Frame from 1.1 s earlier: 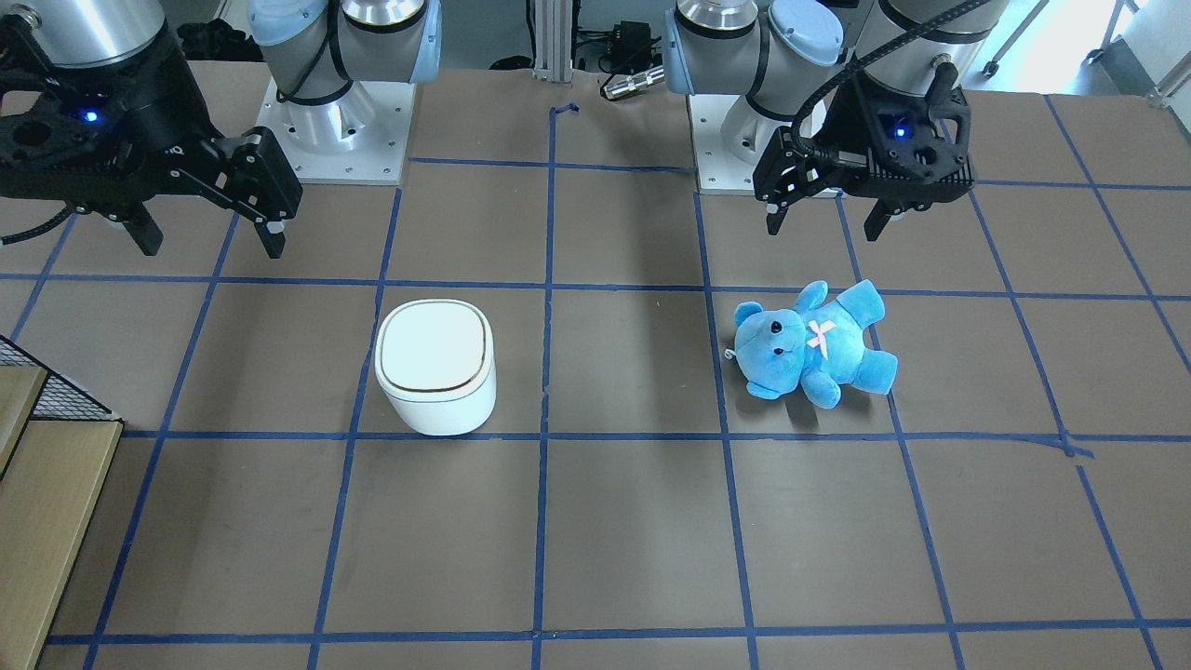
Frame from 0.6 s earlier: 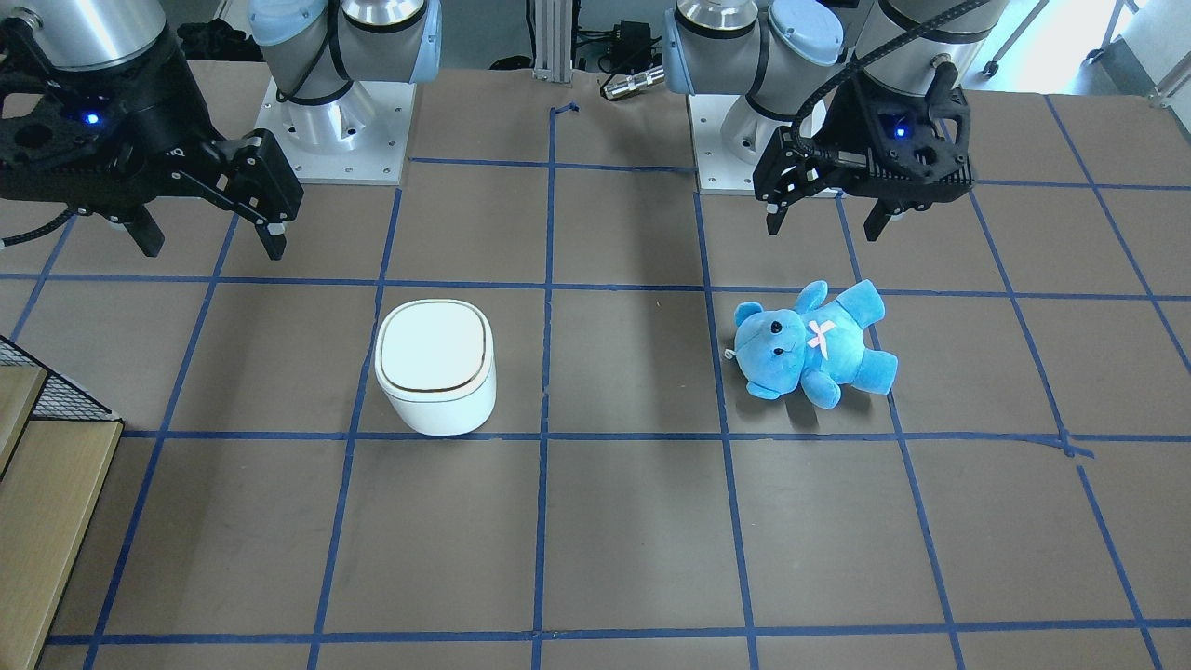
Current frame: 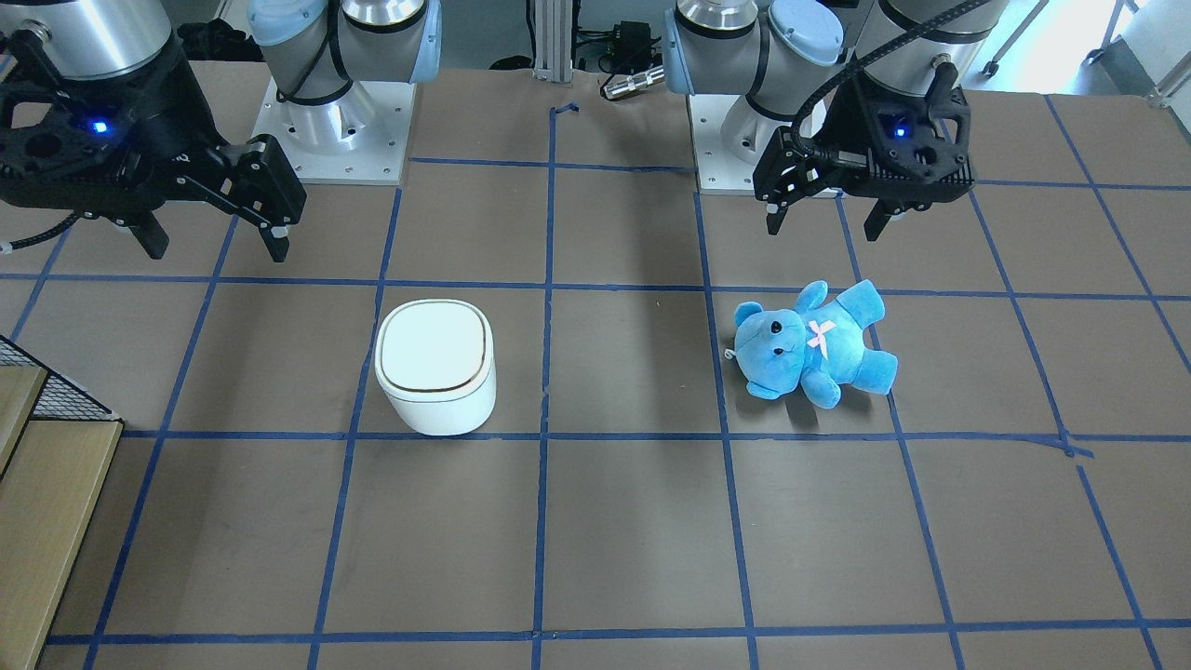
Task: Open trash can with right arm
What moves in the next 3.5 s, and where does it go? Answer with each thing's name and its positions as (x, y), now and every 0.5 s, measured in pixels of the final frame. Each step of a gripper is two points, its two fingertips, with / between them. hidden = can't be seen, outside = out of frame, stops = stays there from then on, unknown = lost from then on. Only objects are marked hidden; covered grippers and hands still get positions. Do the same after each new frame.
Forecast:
white trash can lid: (434, 344) (434, 344) (434, 344) (434, 344) (434, 344) (436, 342) (442, 333) (449, 325)
robot's right gripper: (277, 254)/(165, 248) (279, 256)/(168, 251) (363, 273)/(314, 273) (408, 321)/(408, 321) (401, 330)/(400, 330) (401, 332)/(399, 333) (401, 301)/(351, 307) (341, 267)/(236, 271)

